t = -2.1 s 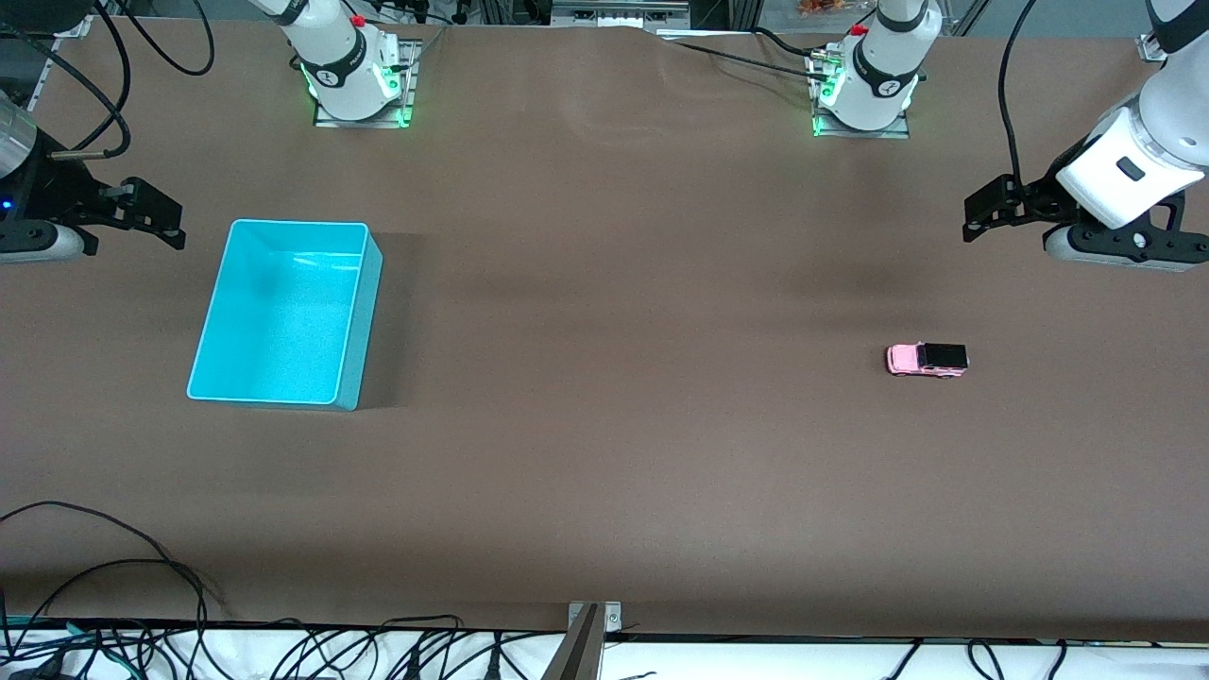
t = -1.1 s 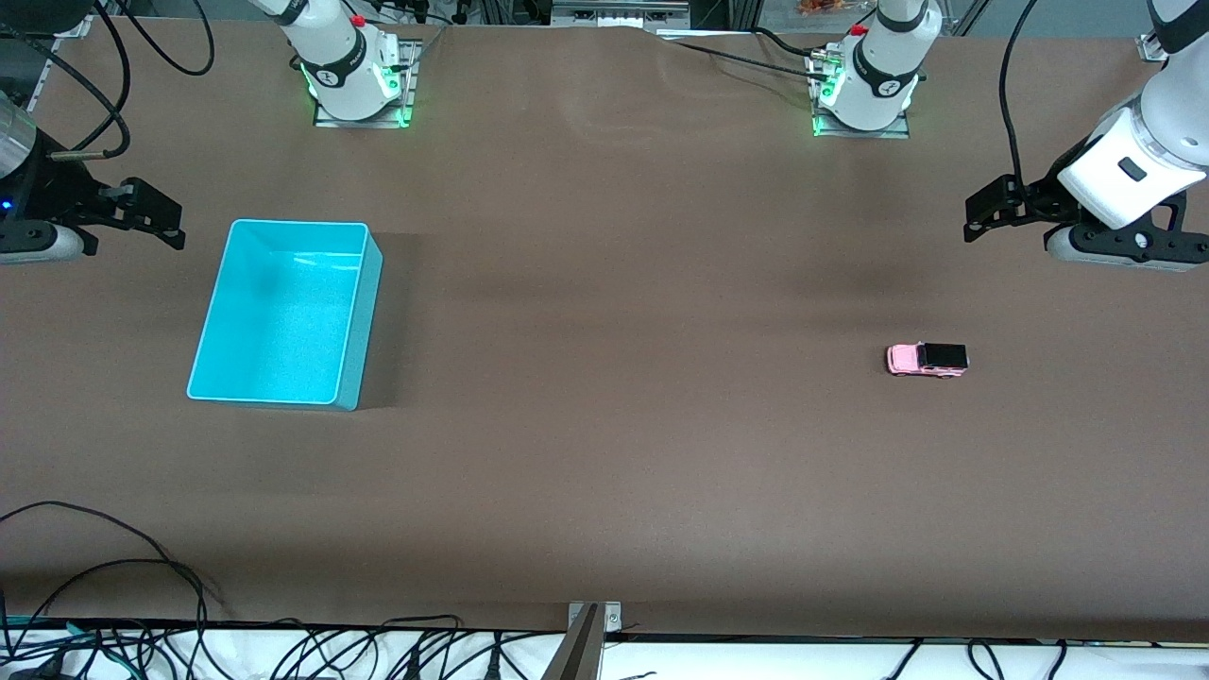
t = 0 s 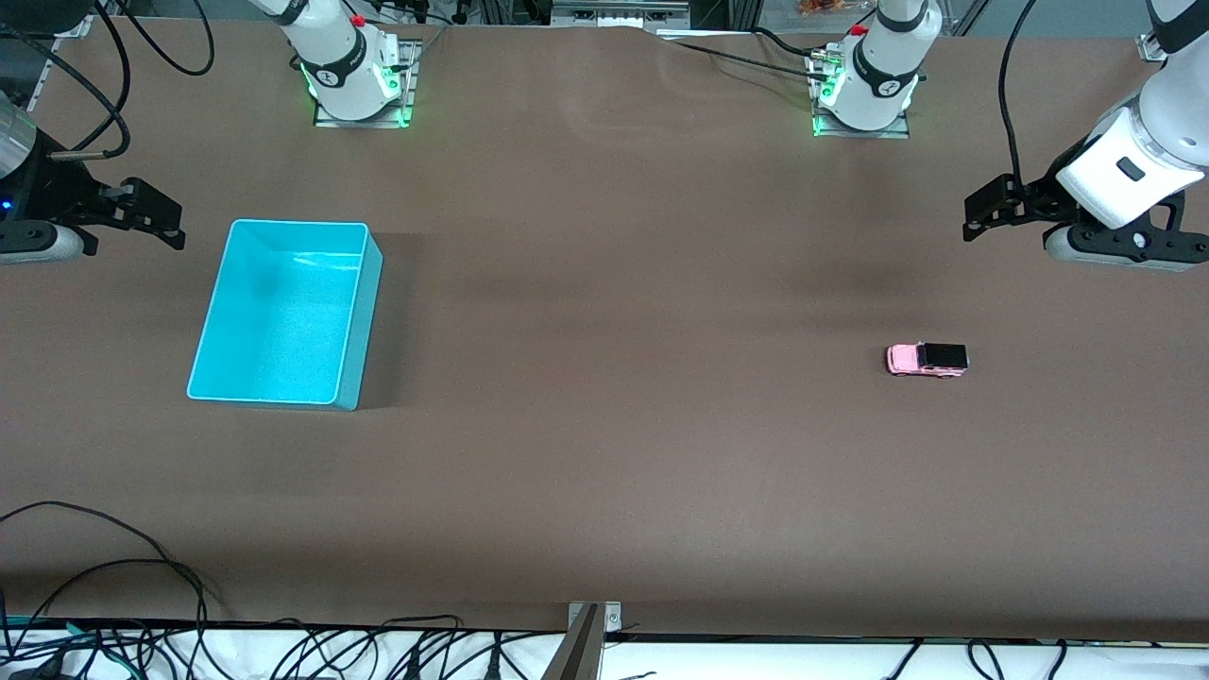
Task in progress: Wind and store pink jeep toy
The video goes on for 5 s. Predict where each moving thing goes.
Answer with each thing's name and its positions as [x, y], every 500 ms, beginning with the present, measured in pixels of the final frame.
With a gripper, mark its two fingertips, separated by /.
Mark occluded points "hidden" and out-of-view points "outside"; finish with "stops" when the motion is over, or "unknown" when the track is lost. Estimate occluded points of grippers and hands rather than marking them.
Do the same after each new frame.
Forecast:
robot's left gripper: [969, 233]/[1042, 241] [969, 232]/[1042, 240] [972, 233]/[1045, 240] [974, 233]/[1046, 240] [983, 239]/[1055, 244] [1005, 236]/[1072, 262] [1028, 244]/[1073, 296] [1019, 302]/[1044, 360] [973, 318]/[987, 371] [950, 319]/[956, 369] [940, 333]/[945, 380]

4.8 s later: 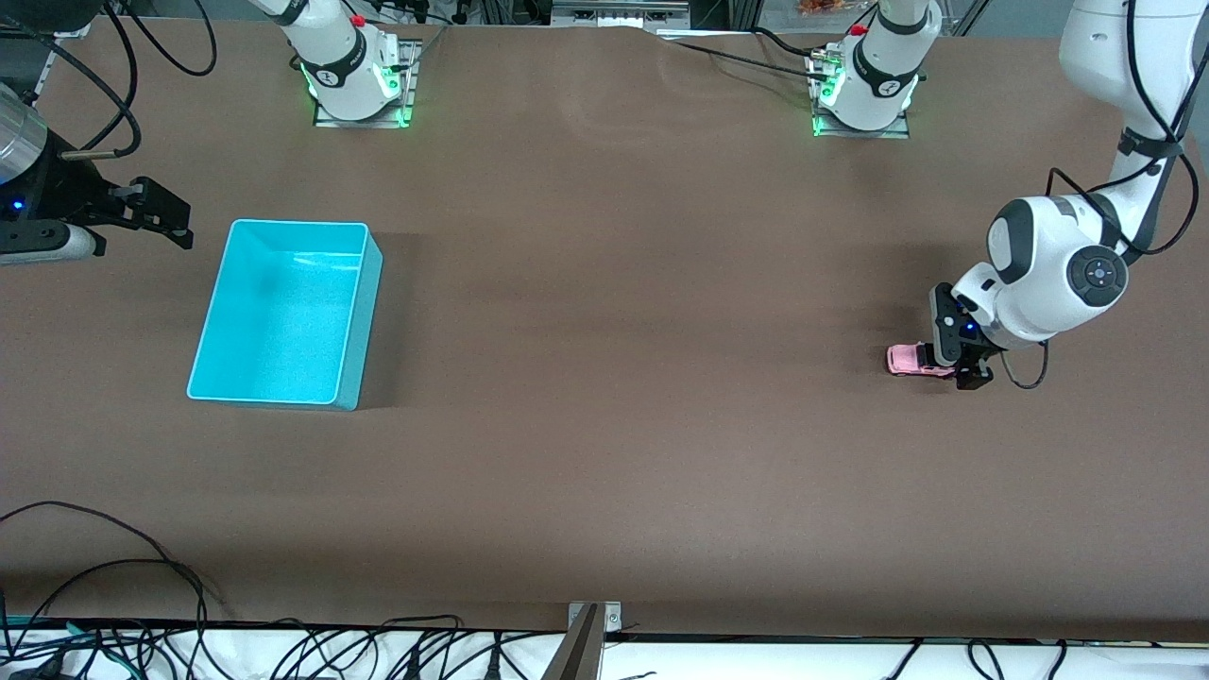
pink toy jeep: [928, 359] [928, 359] [928, 359] [962, 364] [997, 368] [1030, 370] [1045, 370] [1045, 370] [1032, 372] [979, 373] [894, 376]
robot's left gripper: [945, 329]/[951, 377] [938, 340]/[941, 376] [937, 347]/[940, 372] [950, 349]/[952, 374] [1009, 357]/[1014, 382] [1041, 358]/[1047, 383] [1057, 356]/[1064, 381] [1057, 357]/[1065, 382] [1070, 353]/[1085, 401] [1080, 362]/[1095, 414] [1066, 355]/[1086, 410]

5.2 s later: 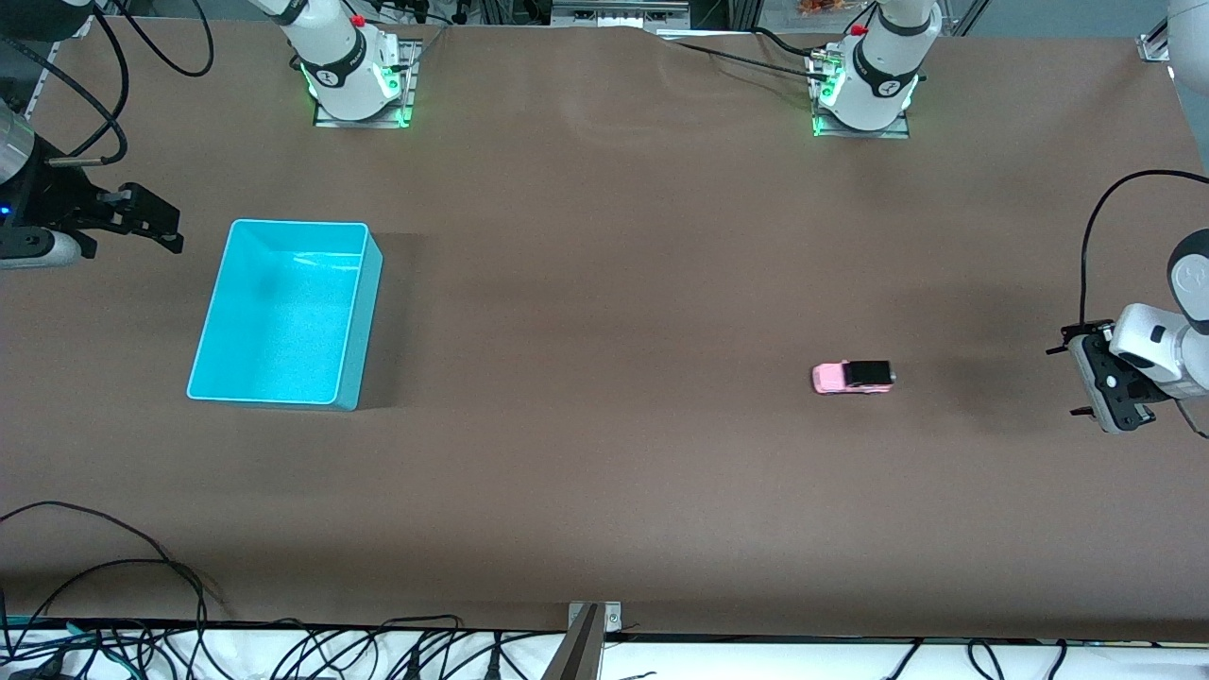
pink toy jeep: [854, 378] [733, 380] [607, 382] [495, 383] [418, 383] [397, 383] stops
robot's left gripper: [1054, 353]/[1077, 408] [1058, 350]/[1083, 405] [1053, 345]/[1078, 399] [1052, 344]/[1078, 397] [1052, 344]/[1078, 397] [1051, 344]/[1078, 397] [1020, 344]/[1052, 398] [931, 326]/[976, 372] [911, 315]/[970, 348] [951, 263]/[1027, 287] [958, 232]/[1029, 246]
robot's right gripper: [97, 250]/[176, 246] [97, 250]/[176, 246] [97, 251]/[177, 246] [98, 251]/[177, 247] [99, 251]/[177, 247] [99, 256]/[178, 252] [159, 276]/[233, 259] [265, 349]/[308, 301] [344, 394]/[357, 340] [381, 413]/[386, 361] [395, 407]/[395, 368]

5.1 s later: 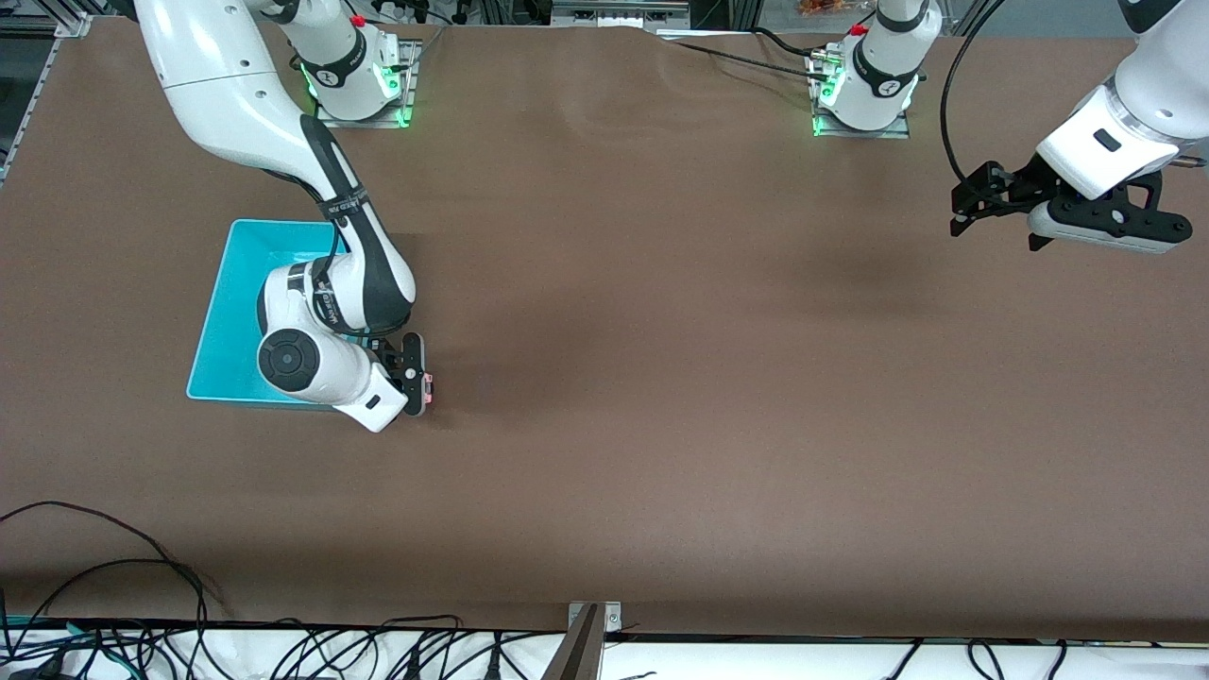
pink toy jeep: [397, 383] [383, 387] [300, 343] [284, 295] [305, 273] stops
robot's right gripper: [395, 403]/[395, 373] [379, 402]/[380, 373] [290, 361]/[292, 329] [271, 305]/[271, 275] [306, 283]/[306, 257] [303, 281]/[304, 256] [290, 307]/[293, 259] [216, 335]/[236, 277] [145, 334]/[208, 290] [112, 313]/[186, 293] [82, 262]/[156, 256]

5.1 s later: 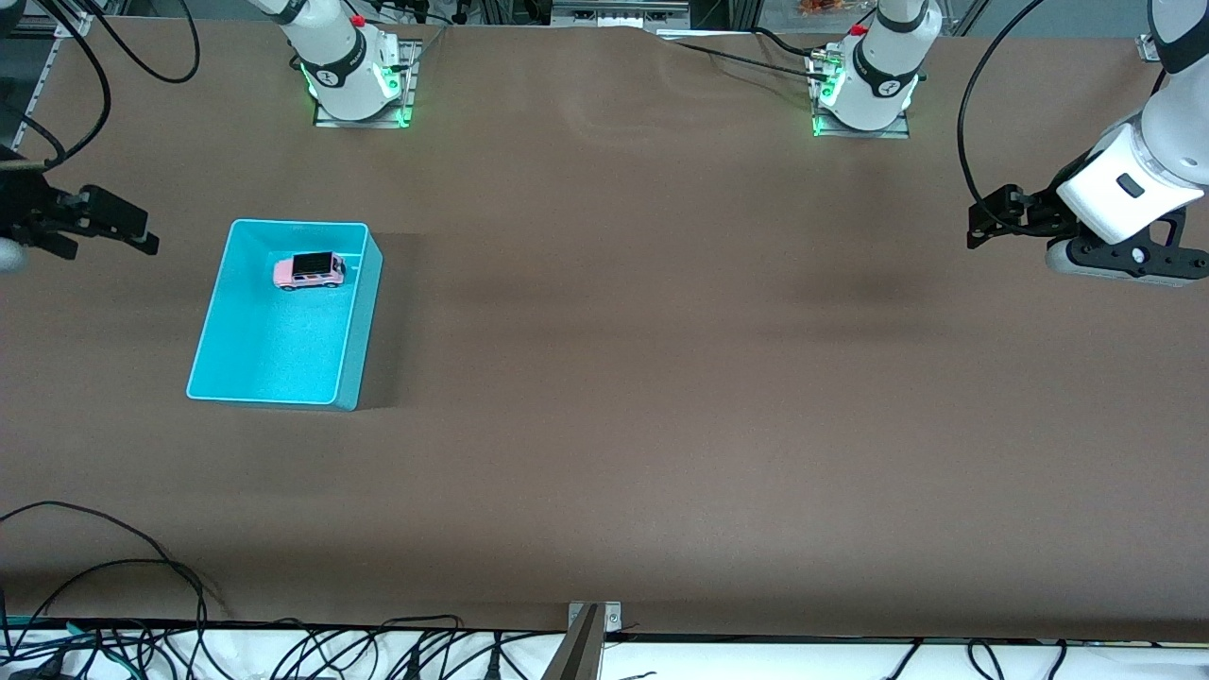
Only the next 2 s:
robot's right gripper: [79, 251]/[153, 247] [76, 226]/[148, 222] [73, 248]/[147, 247] stops

